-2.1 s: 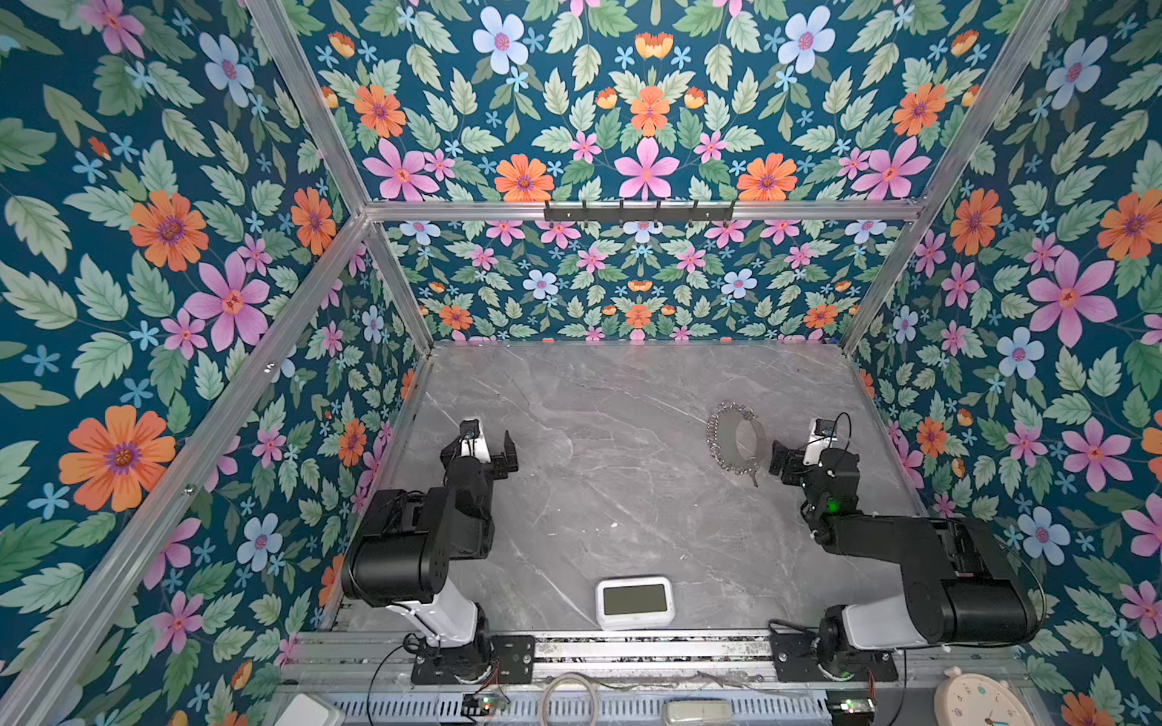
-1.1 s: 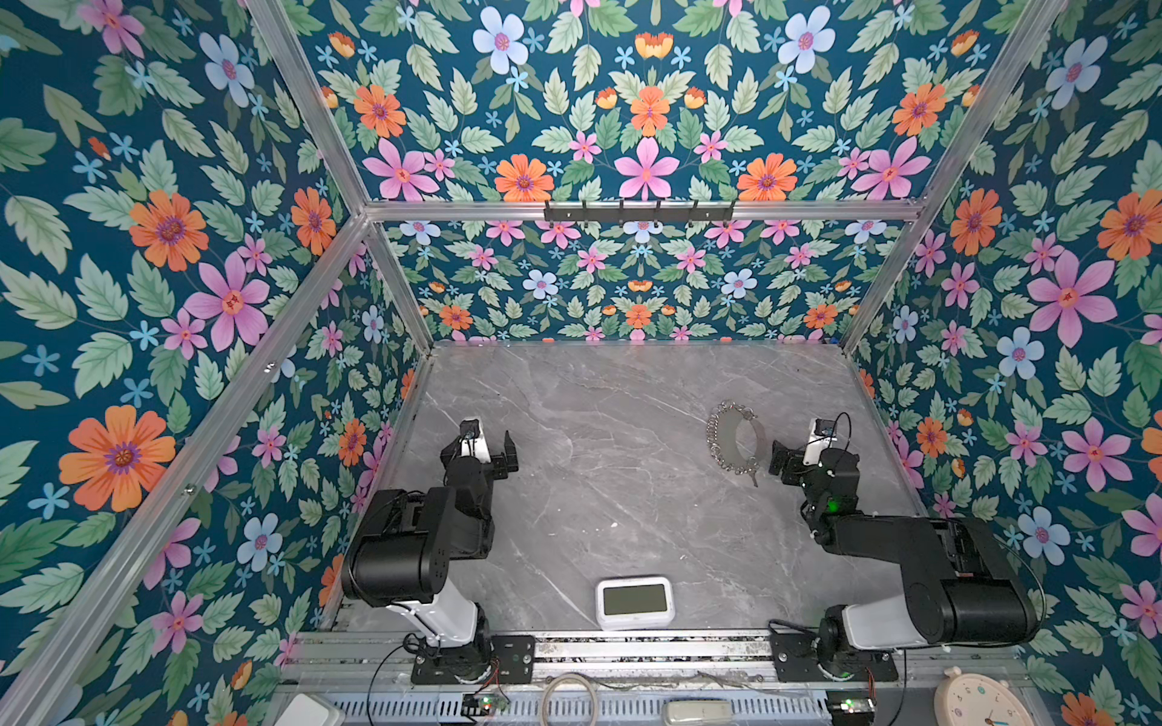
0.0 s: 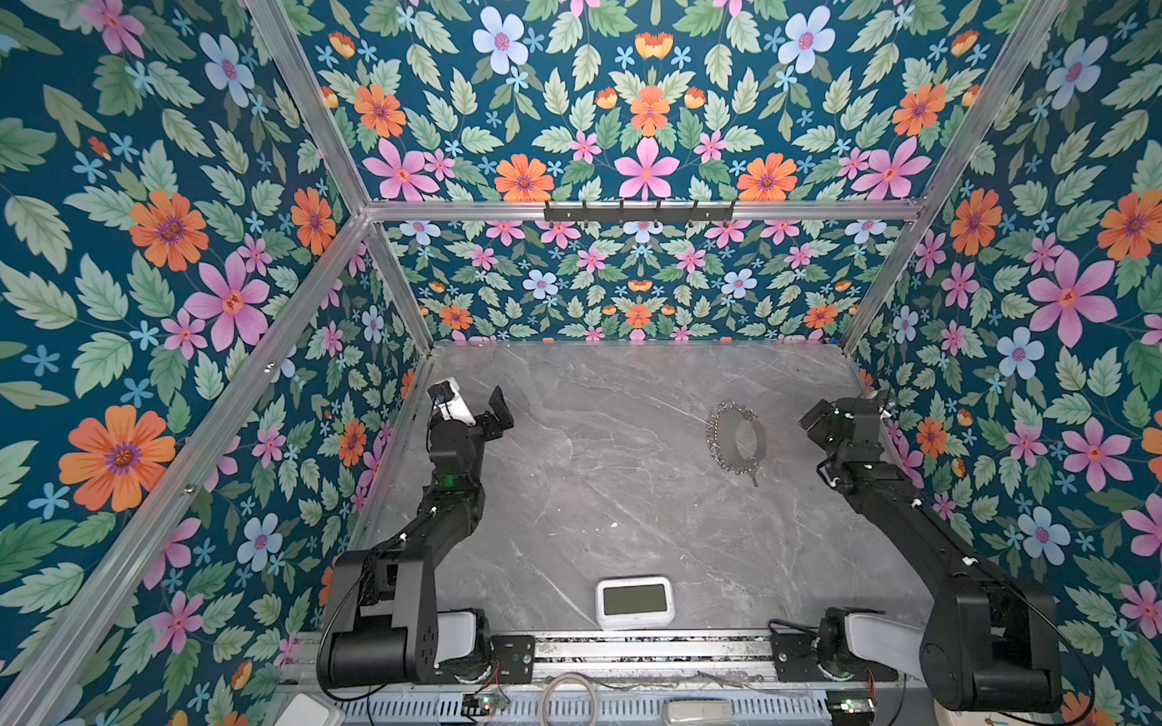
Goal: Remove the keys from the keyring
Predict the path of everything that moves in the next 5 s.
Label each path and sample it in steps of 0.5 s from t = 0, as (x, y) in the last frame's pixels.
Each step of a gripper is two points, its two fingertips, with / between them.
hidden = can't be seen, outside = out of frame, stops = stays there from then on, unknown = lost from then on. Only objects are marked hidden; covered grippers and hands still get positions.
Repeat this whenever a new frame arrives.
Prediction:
robot's left gripper: (452, 401)/(493, 387) (478, 408)/(495, 385) (528, 418)/(550, 403) (533, 431)/(557, 417) stops
robot's right gripper: (820, 410)/(856, 440) (782, 437)/(802, 460) (756, 457)/(775, 471) (757, 459)/(767, 471) (749, 445)/(764, 453) (745, 448)/(758, 452) (747, 454)/(759, 457) (746, 459)/(757, 461) (755, 456)/(769, 460) (765, 455)/(769, 457) (758, 465)/(758, 465)

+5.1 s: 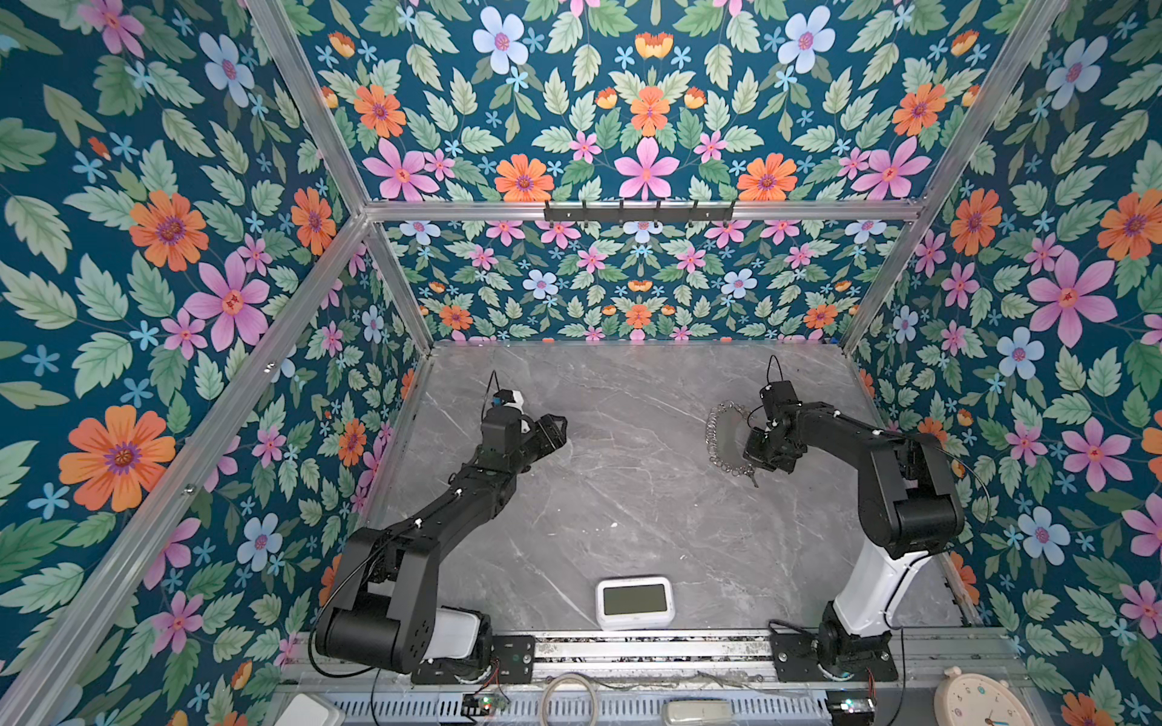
robot's left gripper: (541, 432)/(564, 419) (539, 431)/(562, 419) (539, 429)/(562, 417) (539, 430)/(562, 418) (539, 432)/(562, 419) (539, 433)/(562, 420) (539, 434)/(562, 421) (539, 434)/(562, 421) (539, 433)/(562, 420) (540, 429)/(563, 416) (555, 398)/(578, 389)
robot's right gripper: (756, 466)/(756, 466) (744, 462)/(745, 463) (731, 459)/(743, 463) (736, 467)/(745, 470) (731, 464)/(742, 467) (731, 466)/(740, 468) (730, 465)/(739, 467) (737, 464)/(744, 464) (741, 467)/(744, 467) (745, 461)/(745, 461) (733, 422)/(734, 422)

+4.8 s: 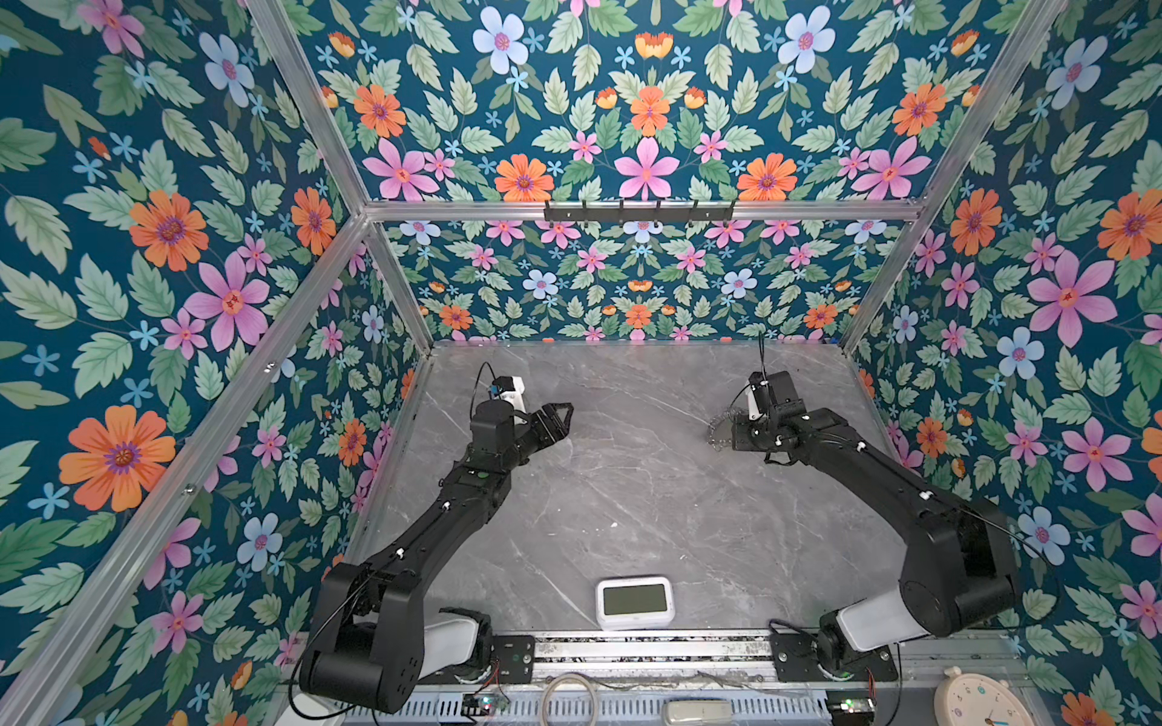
metal keyring plate with small rings and keys: (726, 432) (695, 452) (652, 457) (652, 454) (645, 460) (652, 454) (645, 457) (641, 456) (637, 463) (646, 452) (672, 454)
robot's left gripper: (547, 416)/(570, 405) (570, 381)/(586, 378) (617, 393)/(620, 396) (635, 413)/(637, 420) (645, 421)/(645, 422) (645, 419)/(645, 419) (642, 412)/(642, 412) (643, 415)/(643, 415) (642, 416)/(642, 416) (640, 414)/(640, 414) (640, 404)/(639, 420)
robot's right gripper: (742, 435)/(743, 435) (709, 419)/(709, 419) (660, 423)/(660, 422) (647, 426)/(648, 426) (648, 425)/(648, 424) (650, 421)/(652, 415) (665, 417)/(671, 405) (668, 419)/(668, 407) (654, 427)/(654, 418) (649, 424)/(649, 424) (674, 411)/(674, 411)

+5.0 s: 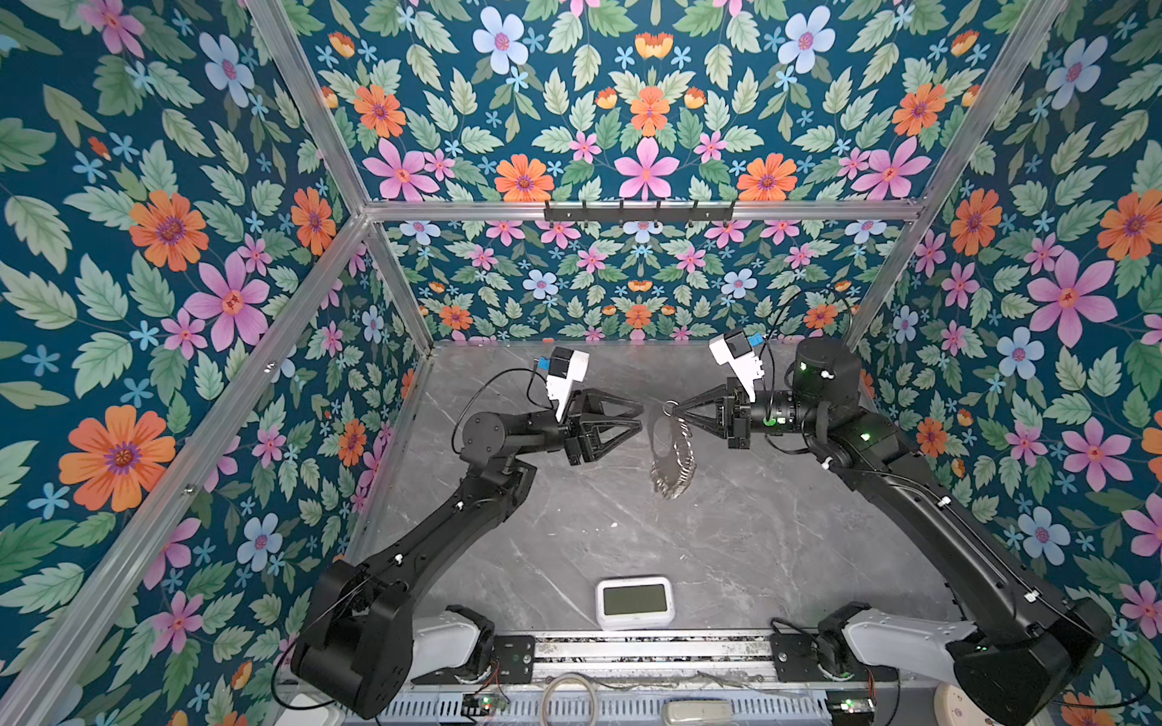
metal keyring plate with small rings and keys: (672, 454) (667, 478) (653, 465) (656, 461) (660, 463) (657, 462) (666, 475) (661, 472) (655, 450) (654, 470) (655, 465)
robot's left gripper: (640, 404)/(639, 420) (645, 404)/(649, 417) (659, 427)/(660, 432) (658, 432)/(658, 432) (655, 427)/(655, 427) (655, 425)/(655, 425) (654, 425)/(654, 425) (654, 425)/(654, 425) (646, 409)/(644, 420) stops
robot's right gripper: (674, 411)/(674, 411) (677, 434)/(677, 433) (667, 434)/(667, 433) (664, 433)/(664, 432) (662, 427)/(666, 417) (680, 422)/(685, 411) (672, 427)/(673, 415) (660, 425)/(660, 423) (665, 416)/(665, 416) (666, 430)/(666, 430) (660, 421)/(660, 420)

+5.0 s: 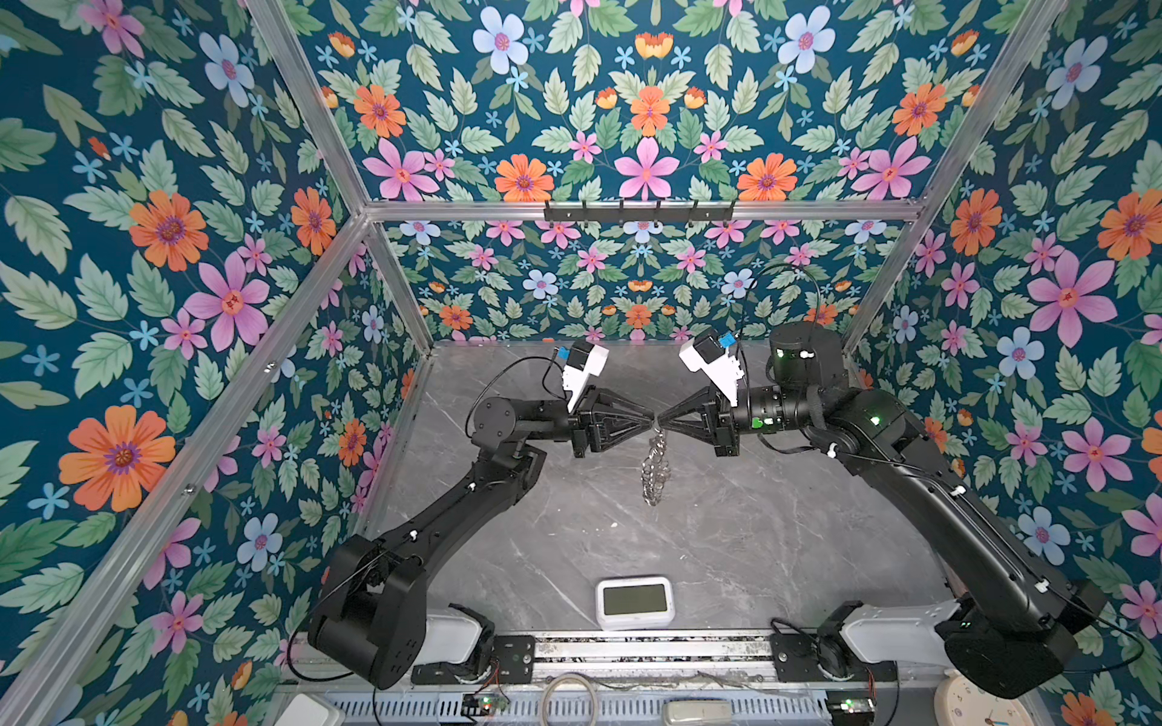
robot's right gripper: (660, 421)/(660, 420) (656, 414)/(656, 414) (654, 412)/(655, 411) (675, 422)/(681, 410) (667, 443)/(670, 428) (653, 440)/(656, 427) (650, 431)/(652, 425) (654, 430)/(654, 429) (661, 436)/(661, 435) stops

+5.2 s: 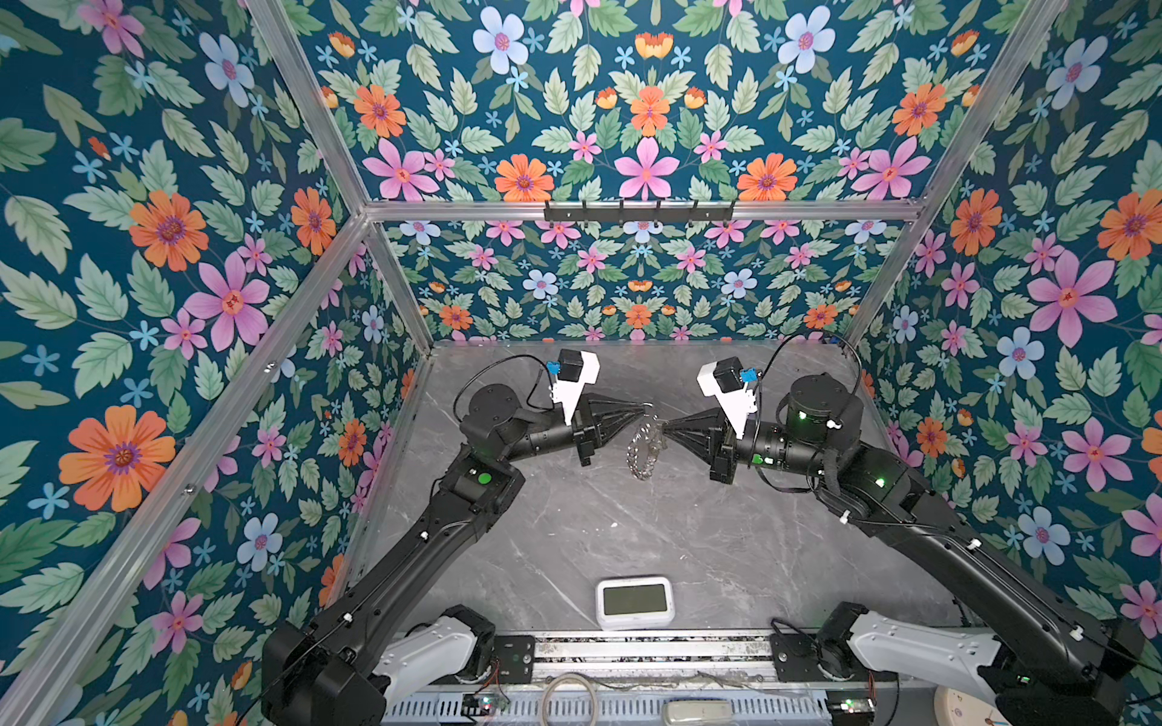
robot's right gripper: (663, 430)/(664, 430) (666, 426)/(666, 426) (666, 418)/(666, 418) (665, 413)/(665, 413) (654, 406)/(654, 406) (634, 408)/(634, 407) (621, 412)/(623, 409) (614, 436)/(624, 417) (675, 420)/(682, 404) (661, 417)/(661, 405) (650, 426)/(650, 418)

